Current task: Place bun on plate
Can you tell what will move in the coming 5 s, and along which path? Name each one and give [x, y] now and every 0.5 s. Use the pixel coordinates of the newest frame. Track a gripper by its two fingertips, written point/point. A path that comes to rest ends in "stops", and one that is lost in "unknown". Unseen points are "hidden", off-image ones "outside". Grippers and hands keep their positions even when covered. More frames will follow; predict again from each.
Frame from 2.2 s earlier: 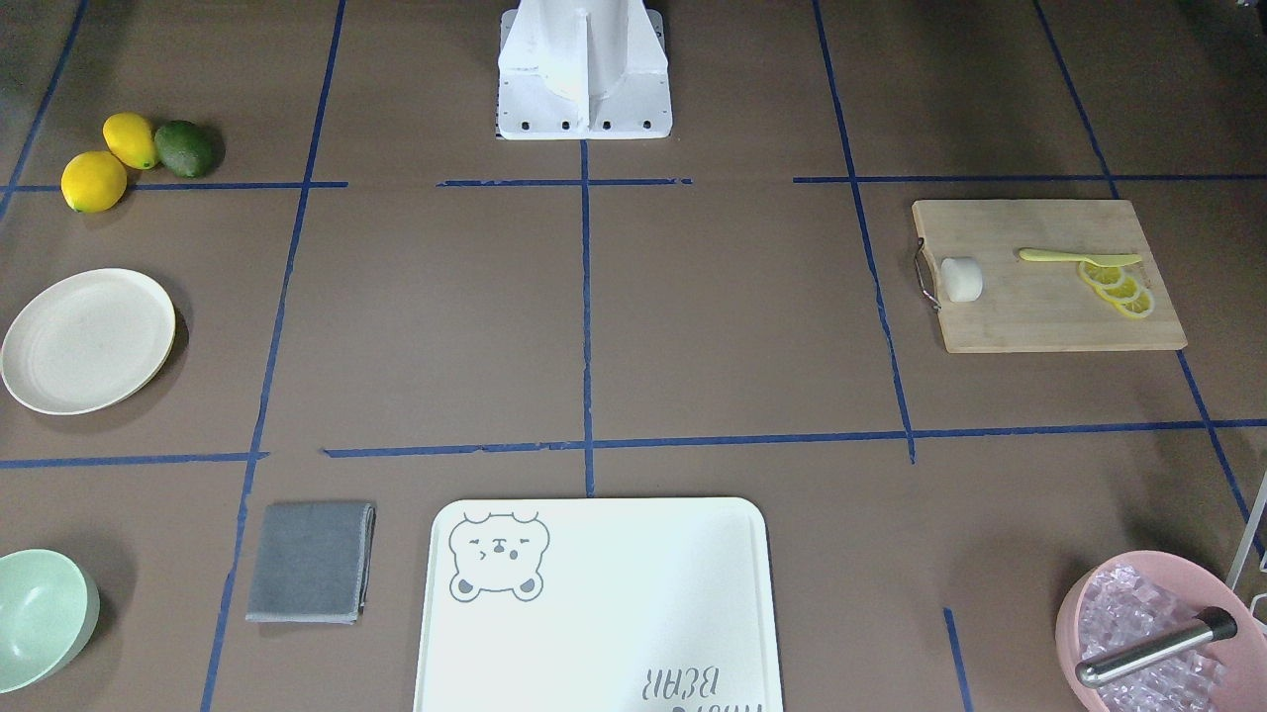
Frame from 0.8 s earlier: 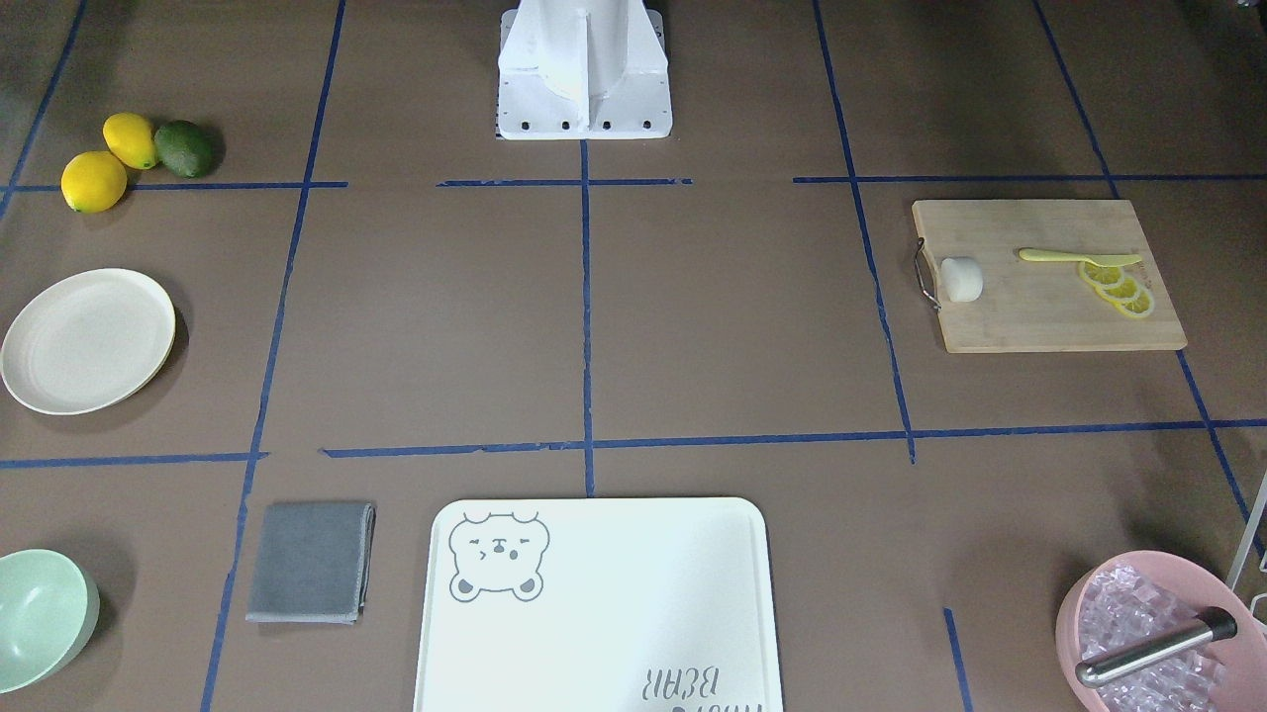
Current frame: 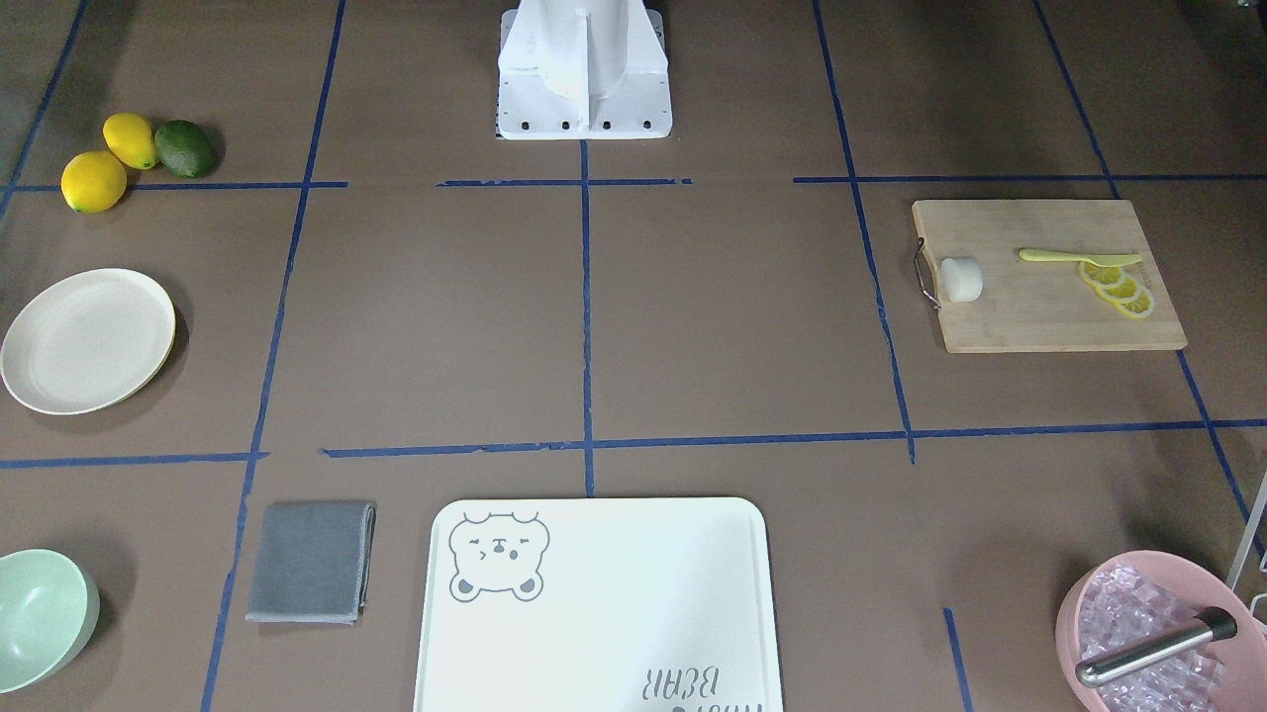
round cream plate: [87, 340] [87, 340] [87, 340] [87, 340] [87, 340] [109, 349] [135, 360] [221, 376] [444, 372] [542, 357] [560, 342]
robot's right gripper: outside outside [31, 339]/outside [41, 336]/outside [37, 338]/[9, 341] [20, 332]/[16, 332] [1, 333]/outside [139, 379]/[136, 379] [394, 373]/[391, 374] [505, 340]/[502, 340] [517, 312]/[514, 312]

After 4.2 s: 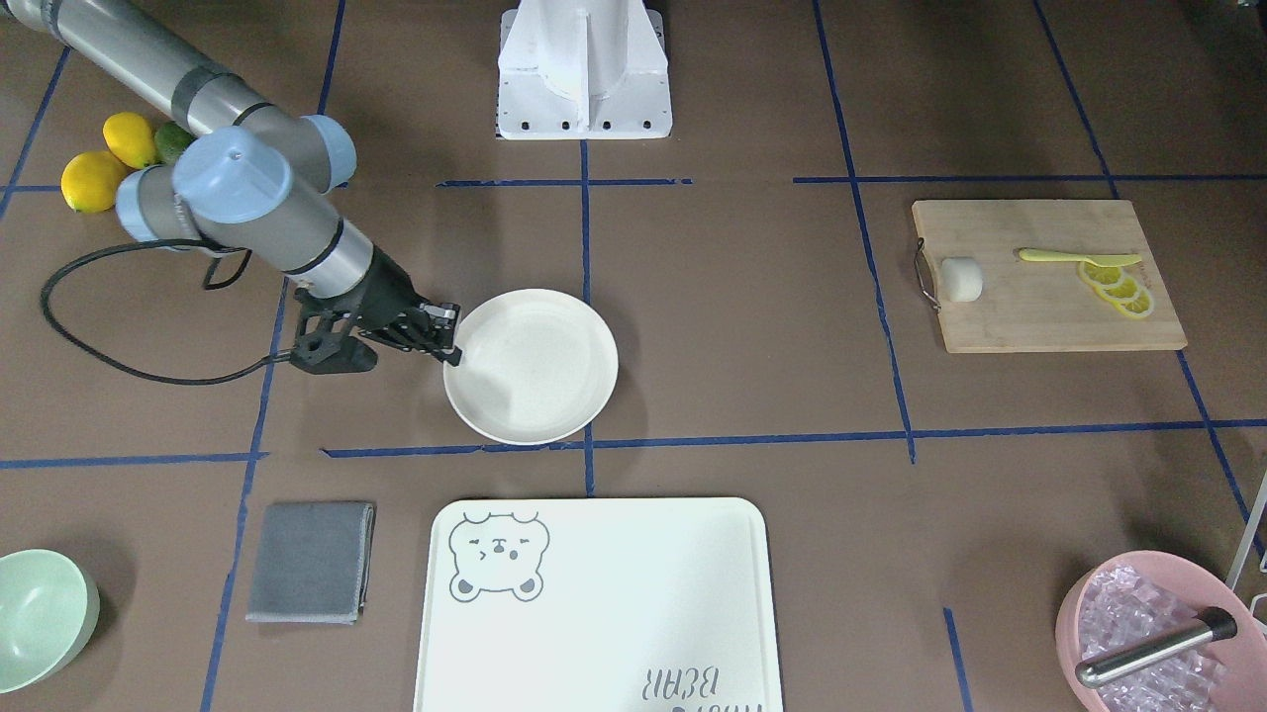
round cream plate: [531, 366] [549, 351] [568, 336] [587, 322] stops
robot's left gripper: outside outside outside outside outside [1240, 230]/[1165, 232] [1110, 242]/[1040, 247] [1049, 261]/[985, 268] [1011, 266]/[949, 272] [1003, 271]/[942, 277] [999, 274]/[938, 281]
robot's right gripper: [457, 361]/[455, 361] [515, 326]/[512, 326] [516, 309]/[513, 309] [523, 305]/[506, 306] [515, 286]/[456, 289] [418, 296]/[339, 304] [227, 309]/[137, 327] [25, 288]/outside outside outside outside

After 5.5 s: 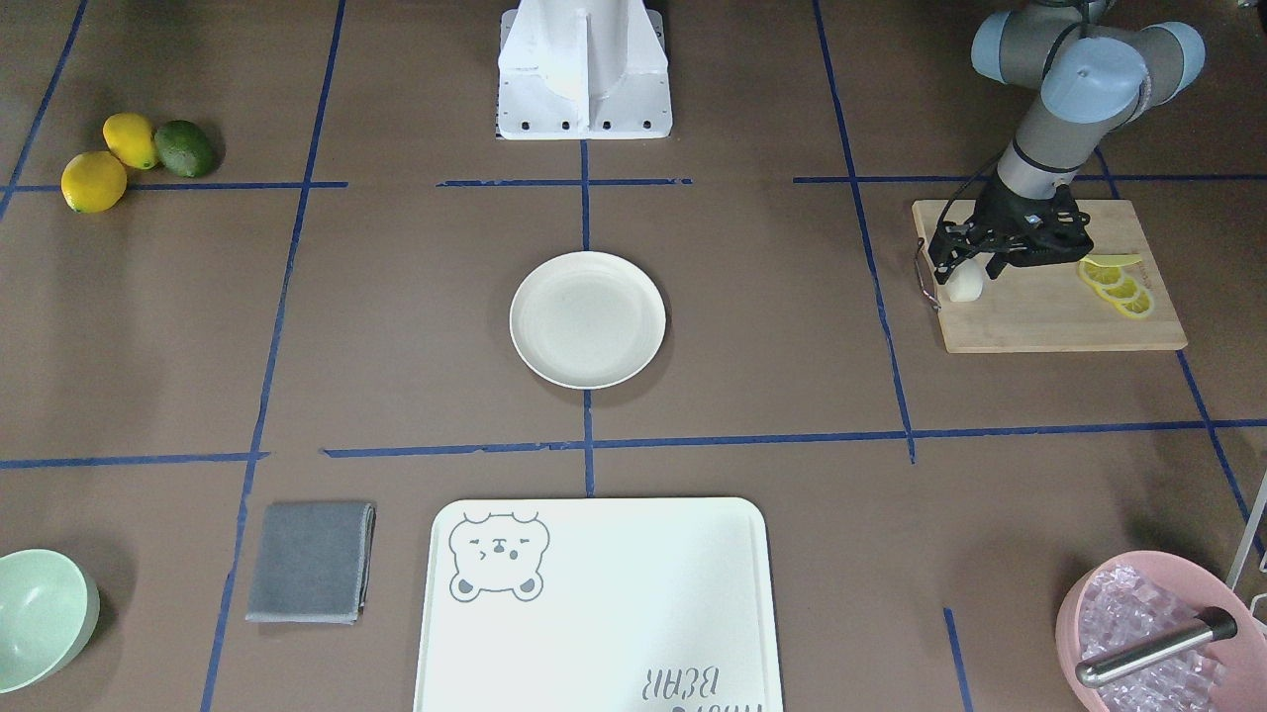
small white bun: [960, 279] [963, 279] [965, 279] [952, 278] [922, 275] [872, 273] [759, 275] [645, 276] [599, 295] [586, 313] [586, 314]
robot's left gripper: [992, 275]/[939, 281] [981, 278]/[946, 282] [978, 279]/[951, 282] [973, 277]/[954, 278] [964, 268]/[947, 270] [882, 270]/[864, 272] [726, 260]/[708, 263] [637, 275]/[619, 277] [601, 285]/[583, 287] [596, 310]/[577, 311] [611, 307]/[561, 311]

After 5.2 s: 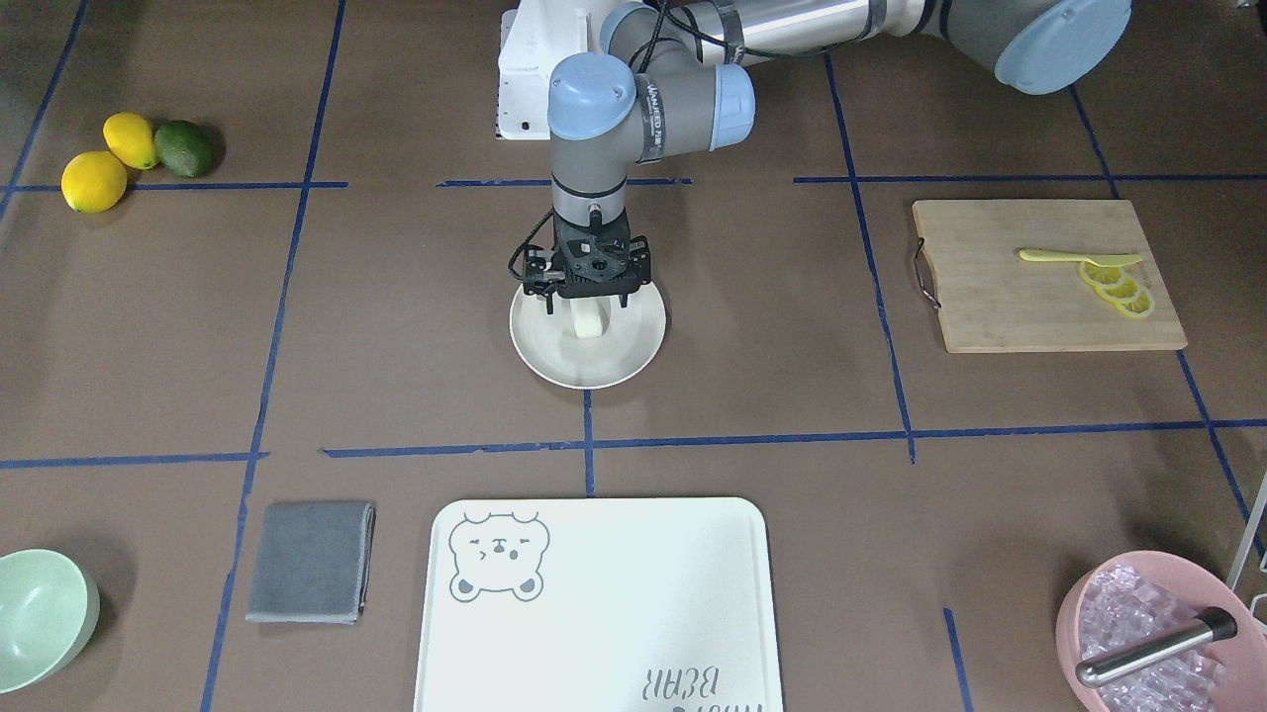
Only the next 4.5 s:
robot's left gripper: [620, 303]/[553, 309] [667, 296]/[595, 302] [883, 292]/[803, 289] [1171, 303]/[1080, 291] outside outside outside outside stops

